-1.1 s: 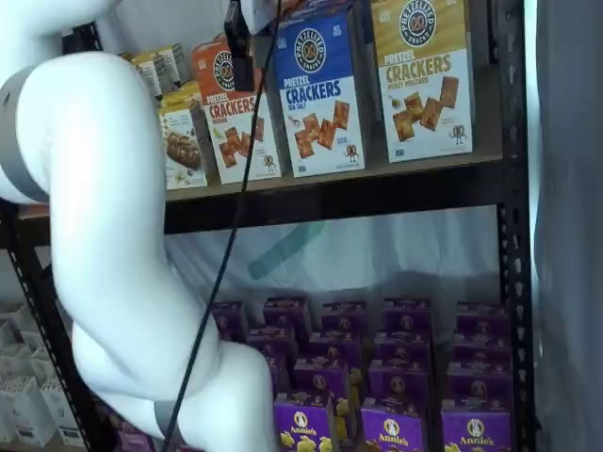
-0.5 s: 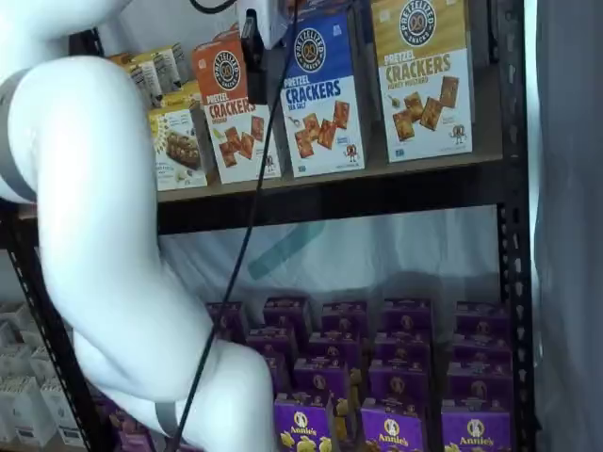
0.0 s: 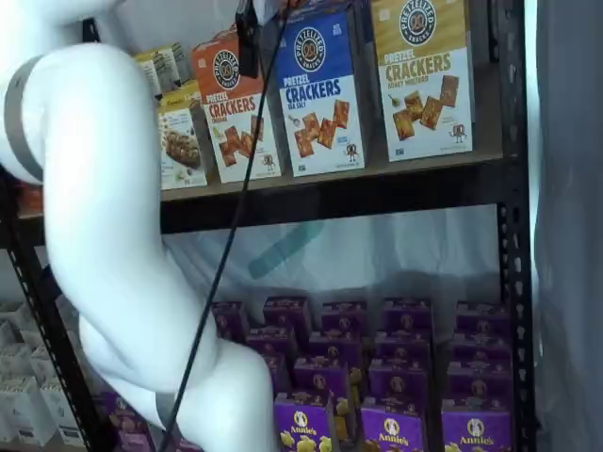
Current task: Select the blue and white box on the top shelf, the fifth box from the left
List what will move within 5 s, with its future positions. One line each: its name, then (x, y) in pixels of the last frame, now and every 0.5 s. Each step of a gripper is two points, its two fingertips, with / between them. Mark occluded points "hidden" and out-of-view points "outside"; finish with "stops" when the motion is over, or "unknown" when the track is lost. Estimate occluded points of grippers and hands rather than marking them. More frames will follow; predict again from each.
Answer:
robot gripper: (249, 75)/(256, 63) (255, 65)/(262, 53) (262, 54)/(268, 43) (270, 47)/(276, 36) (283, 56)/(289, 43) (289, 64)/(294, 51) stops

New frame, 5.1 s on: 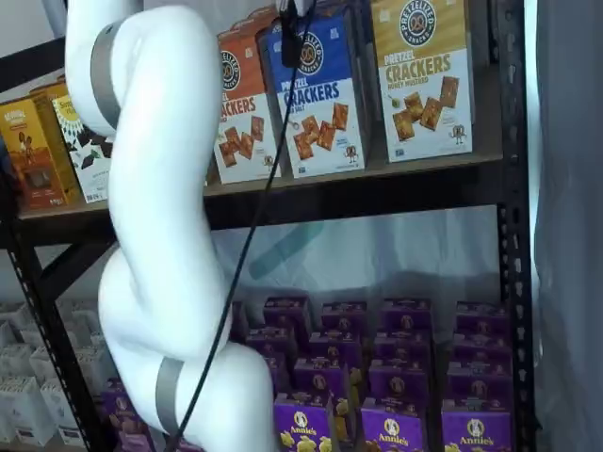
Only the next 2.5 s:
blue and white pretzel crackers box: (318, 96) (316, 97) (314, 97) (309, 104) (306, 120) (298, 138)
robot gripper: (291, 66)/(296, 54) (288, 64)/(294, 52) (286, 63)/(291, 51) (279, 70)/(285, 57) (275, 87)/(281, 73) (267, 103)/(275, 87)

